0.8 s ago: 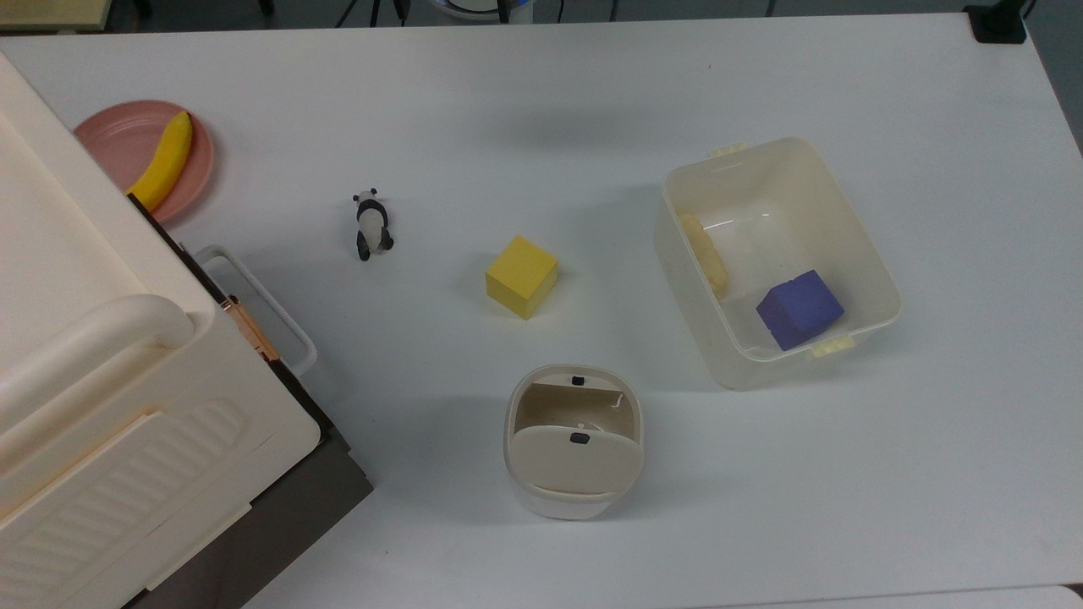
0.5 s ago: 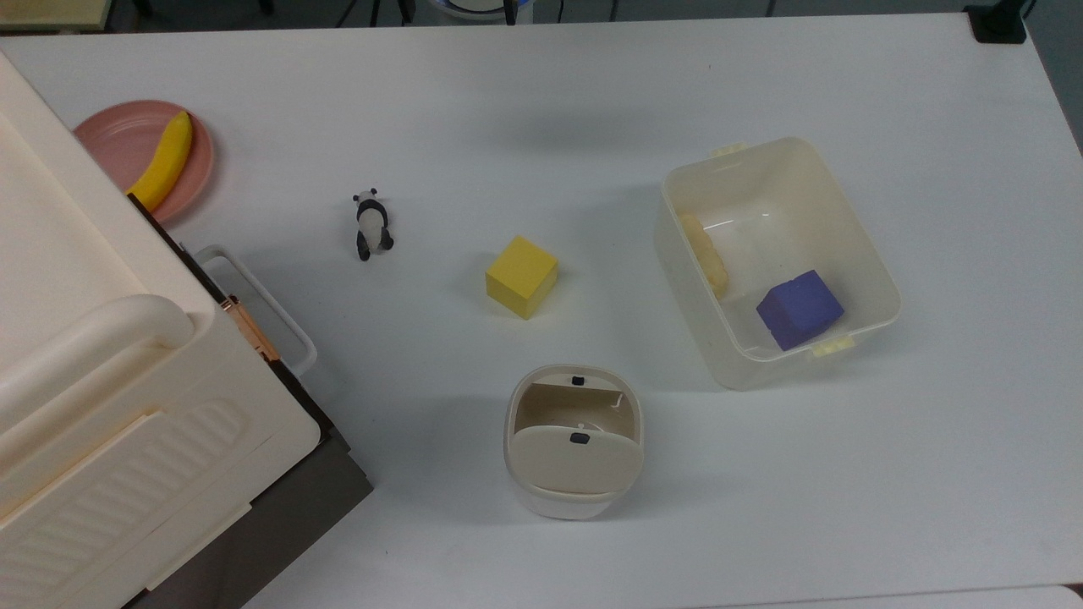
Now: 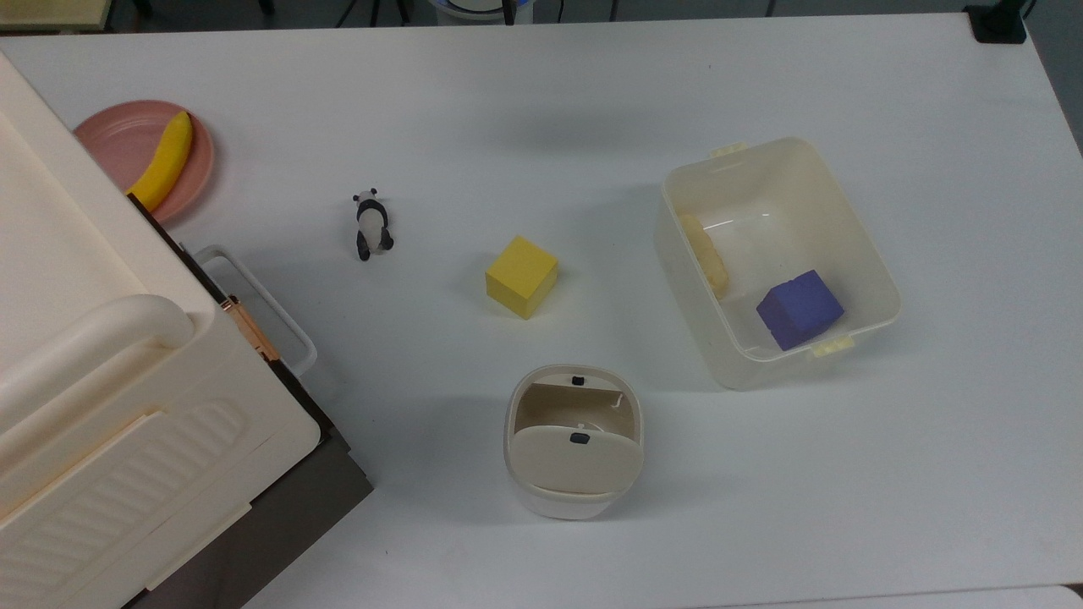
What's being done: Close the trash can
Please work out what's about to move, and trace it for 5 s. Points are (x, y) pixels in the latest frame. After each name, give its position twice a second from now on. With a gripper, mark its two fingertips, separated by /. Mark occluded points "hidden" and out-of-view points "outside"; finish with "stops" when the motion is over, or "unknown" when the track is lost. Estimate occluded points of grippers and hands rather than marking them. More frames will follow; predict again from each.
gripper: (413, 19)/(507, 21) (417, 21)/(503, 24) (457, 39)/(465, 39) (461, 98)/(462, 98) (489, 211)/(490, 211) (514, 319)/(516, 319) (513, 362)/(515, 362) (531, 399)/(532, 399) (532, 418)/(533, 418) (532, 426)/(533, 426) (541, 439)/(542, 439)

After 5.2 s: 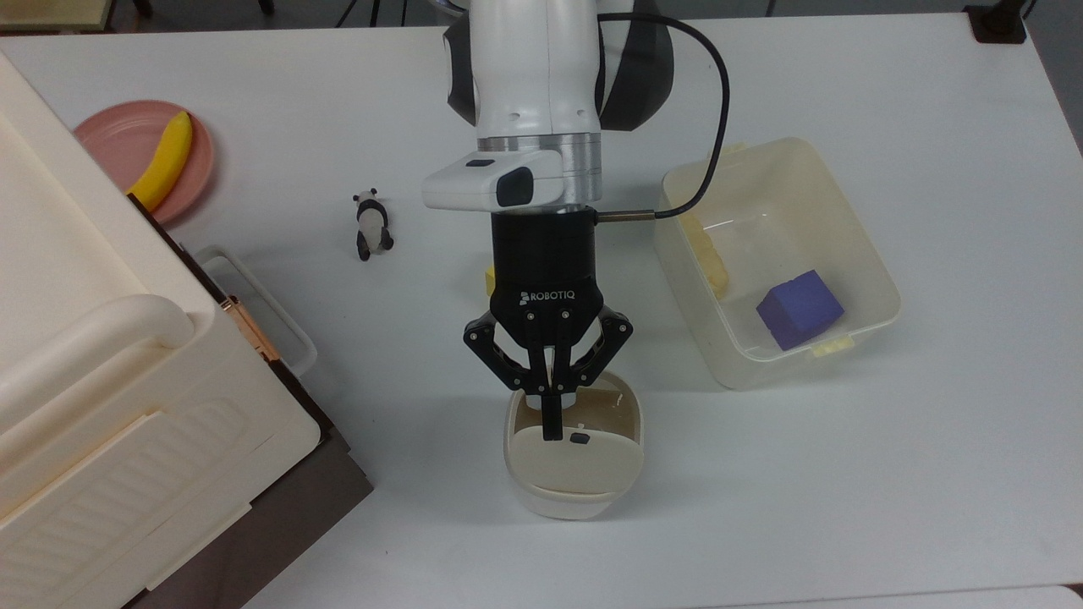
white trash can lid: (575, 460) (575, 460) (577, 455) (577, 453) (577, 445) (576, 438) (574, 433) stops
gripper: (550, 438)/(551, 438) (569, 438)/(570, 438) (568, 445)/(569, 444) (565, 446)/(566, 446) (564, 447)/(565, 447) (572, 415)/(573, 415) (568, 407)/(569, 407) (564, 411)/(565, 411) (540, 361)/(546, 361) (480, 144)/(554, 151) (464, 6)/(557, 17)

